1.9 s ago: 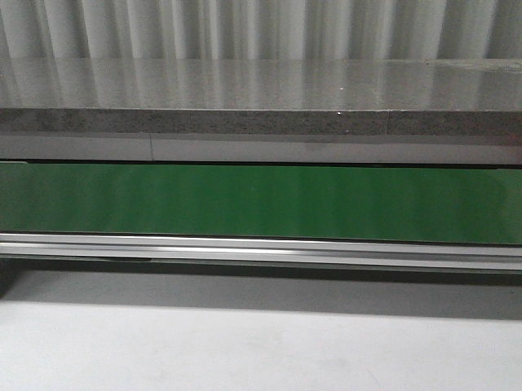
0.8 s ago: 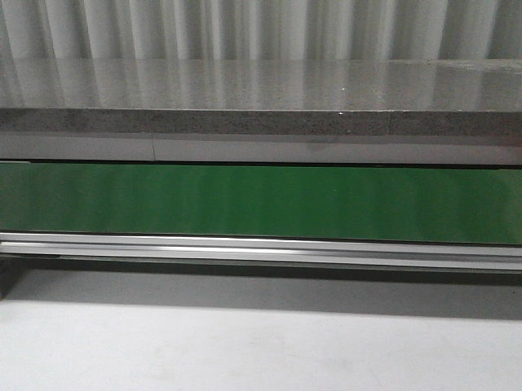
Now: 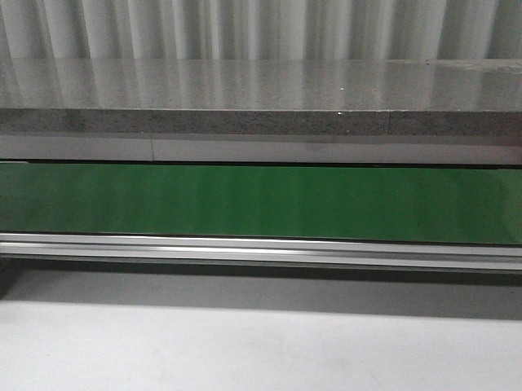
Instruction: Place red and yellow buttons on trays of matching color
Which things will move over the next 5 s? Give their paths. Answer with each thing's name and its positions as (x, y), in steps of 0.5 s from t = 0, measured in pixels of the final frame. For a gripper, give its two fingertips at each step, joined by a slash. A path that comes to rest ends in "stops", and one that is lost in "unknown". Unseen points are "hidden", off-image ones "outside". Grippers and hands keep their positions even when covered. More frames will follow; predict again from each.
red push button: hidden hidden (2, 184) (11, 176) (35, 167) (78, 168) (120, 168) (162, 169) (204, 169) (245, 170) (288, 171)

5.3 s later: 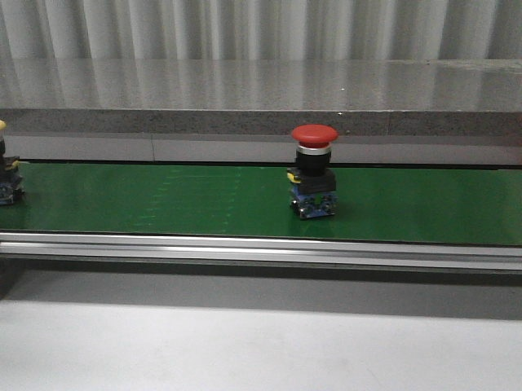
red push button: (313, 171) (356, 172) (400, 173) (439, 173) (477, 174) (493, 174) hidden hidden hidden hidden hidden
yellow push button: (3, 166) (31, 164) (64, 164) (104, 164) (144, 165) (183, 166) (223, 167) (264, 167) (306, 168) (347, 168) (390, 169)
robot's right gripper: outside outside outside (520, 87)/outside (461, 164)/(513, 167) (502, 135)/outside outside outside outside outside outside

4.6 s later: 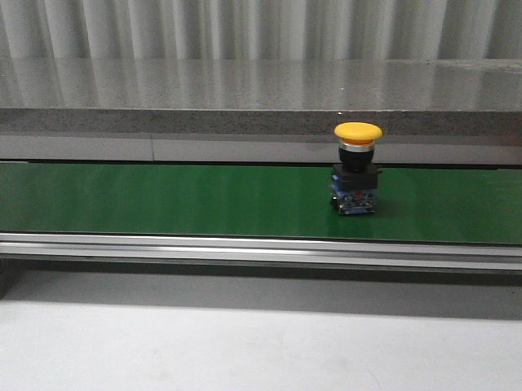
yellow push button: (356, 169) (399, 169) (442, 169) (486, 171) hidden hidden hidden hidden hidden hidden hidden

